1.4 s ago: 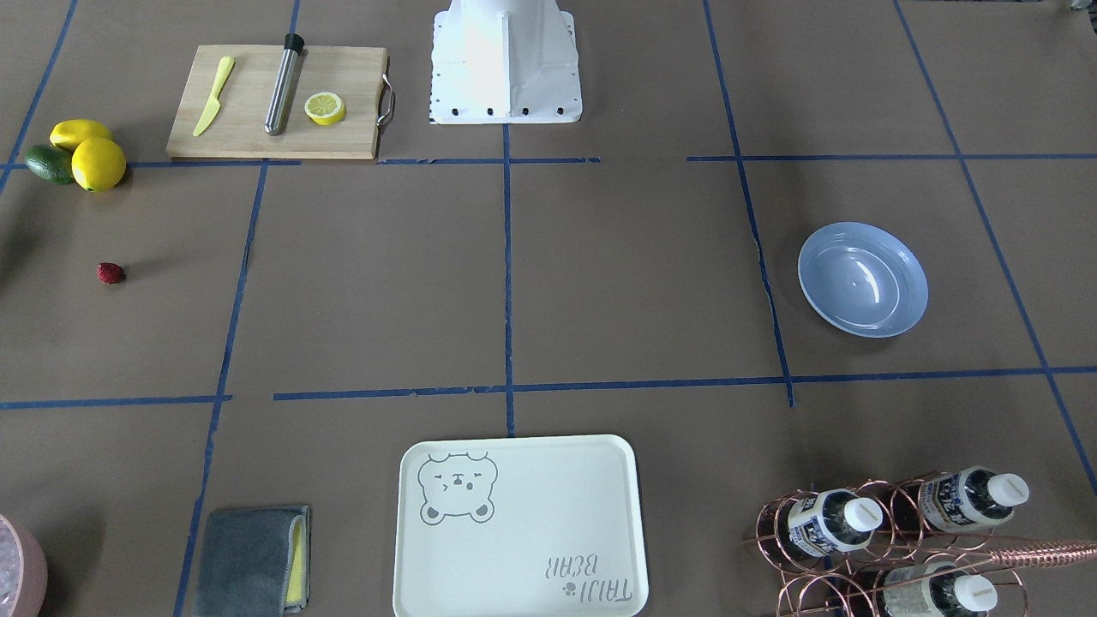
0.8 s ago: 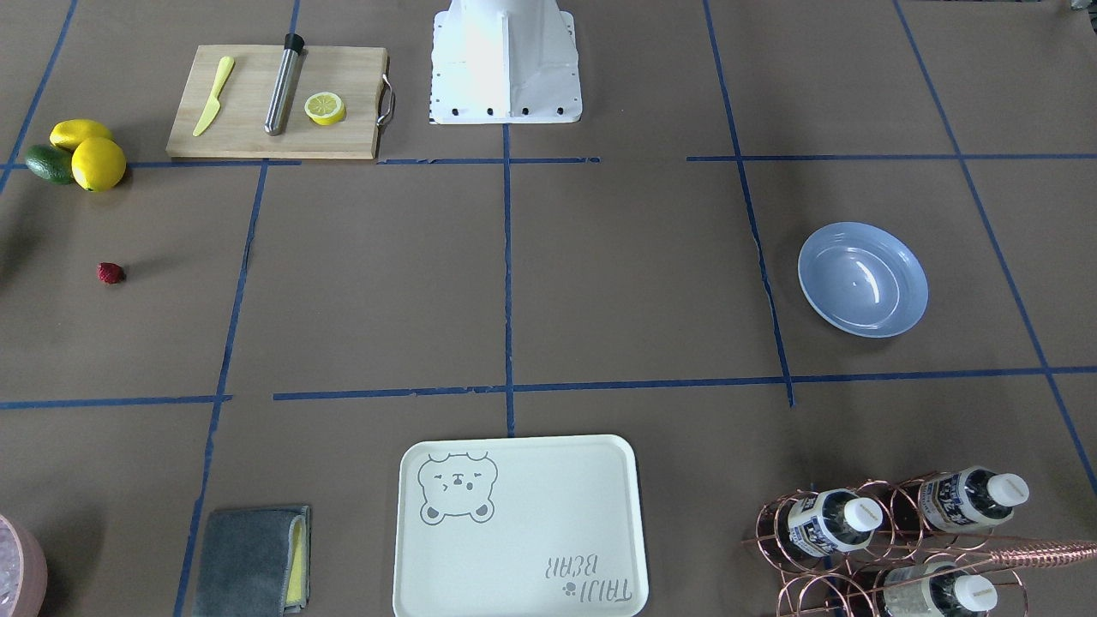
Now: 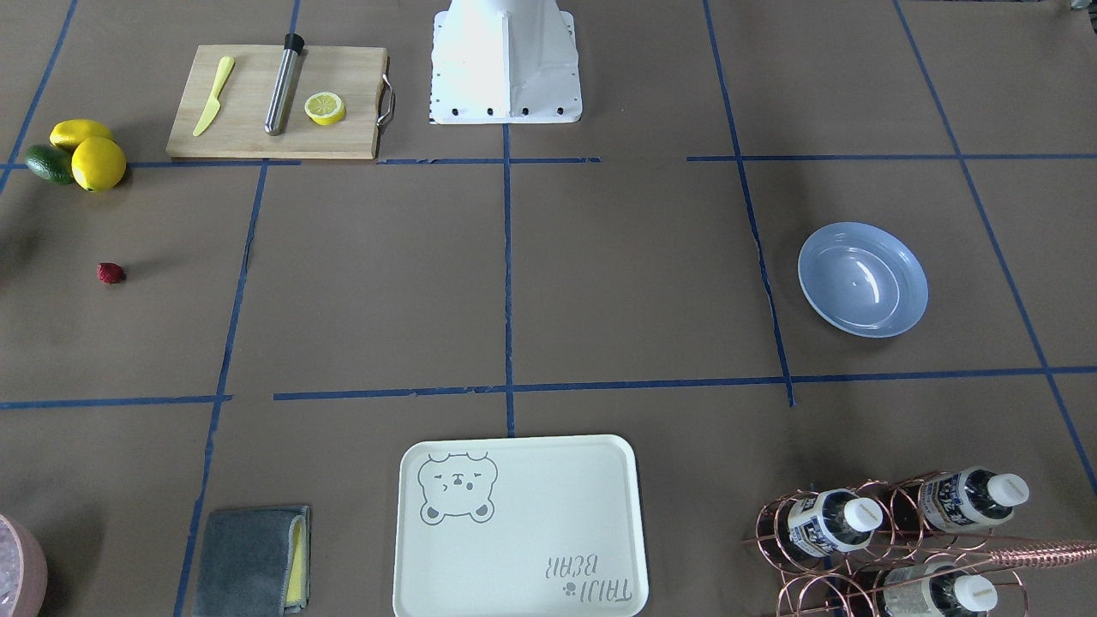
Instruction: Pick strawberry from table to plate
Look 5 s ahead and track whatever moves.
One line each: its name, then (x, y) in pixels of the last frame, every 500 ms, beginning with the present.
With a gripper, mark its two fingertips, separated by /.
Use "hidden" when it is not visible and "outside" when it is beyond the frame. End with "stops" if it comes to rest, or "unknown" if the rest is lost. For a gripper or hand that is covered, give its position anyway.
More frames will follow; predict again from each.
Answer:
blue plate: (862, 279) (862, 279) (862, 279) (862, 279) (855, 280) (756, 281) (657, 283) (558, 284) (538, 277) (519, 270) (509, 266)
robot's left gripper: outside outside/(1071, 248) (1032, 282)/(977, 261) (949, 283)/(922, 276) (924, 282)/(903, 276) (896, 276)/(895, 275) (811, 287)/(809, 287) (627, 287)/(626, 286) (582, 270)/(580, 269) (576, 267)/(568, 265) (651, 283)/(596, 267)

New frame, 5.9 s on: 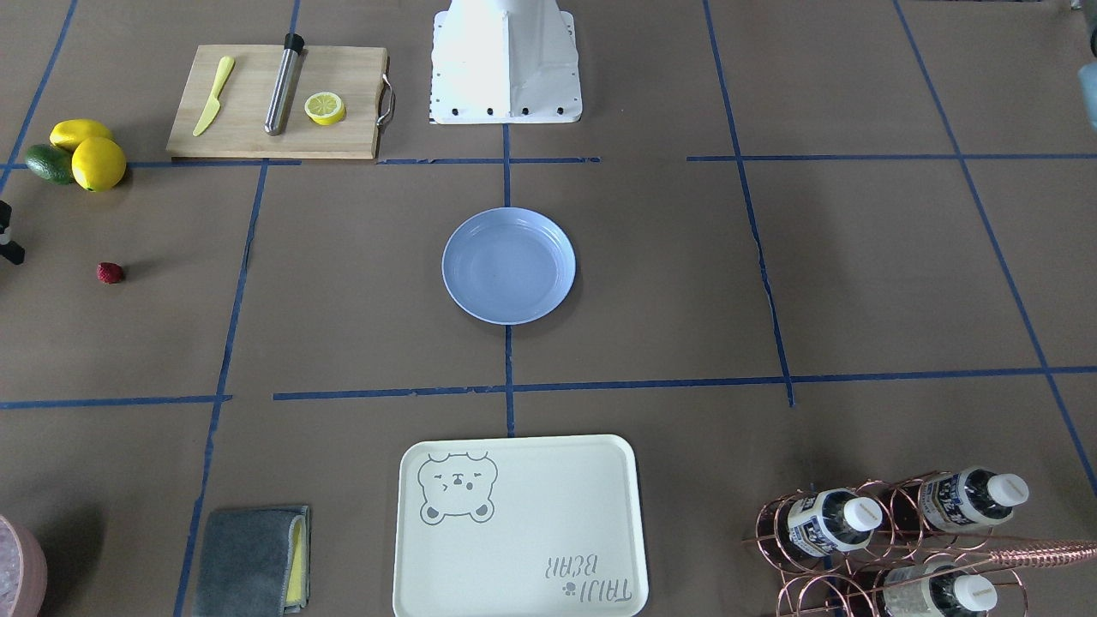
red strawberry: (110, 273) (110, 273) (110, 273) (110, 273) (113, 273) (151, 274) (189, 275) (270, 274) (387, 271) (501, 267) (504, 262)
robot's right gripper: (23, 261)/outside (145, 266)/(72, 285) (130, 271)/(67, 288) (127, 267)/(73, 282) (132, 268)/(82, 282) (127, 274)/(98, 282) (159, 275)/(138, 282) (331, 272)/(309, 277) (481, 273)/(460, 275) (513, 273)/(494, 274) (517, 267)/(498, 268)

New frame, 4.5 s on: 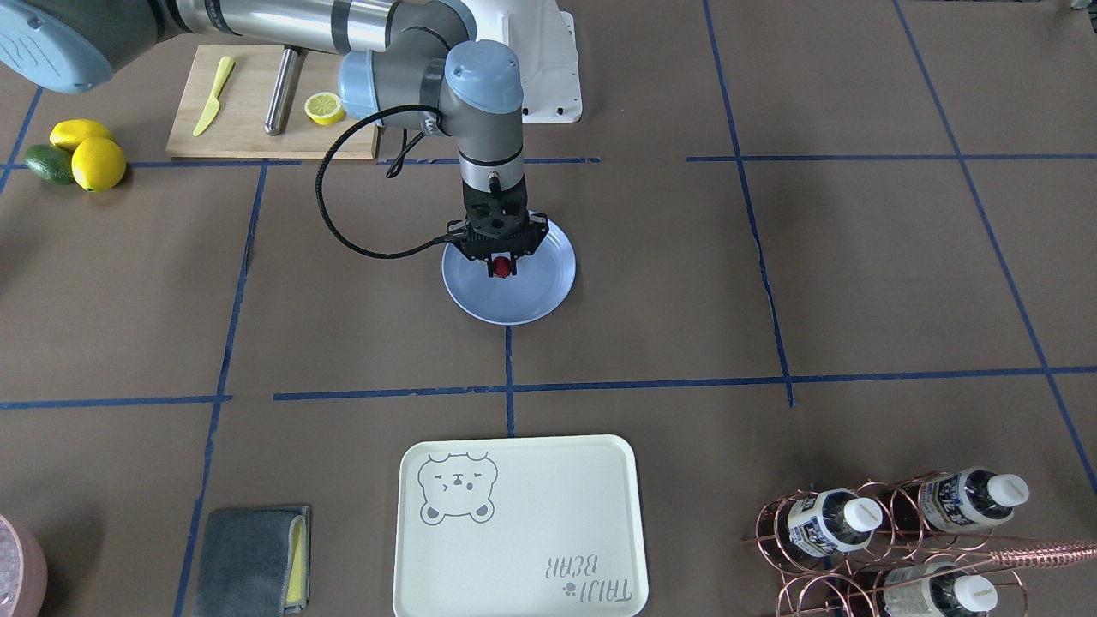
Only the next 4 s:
robot's right gripper: (513, 273)/(493, 275) (517, 267)/(498, 268) (528, 265)/(486, 269) (486, 297)/(421, 307) (200, 369)/(116, 396) outside outside outside outside

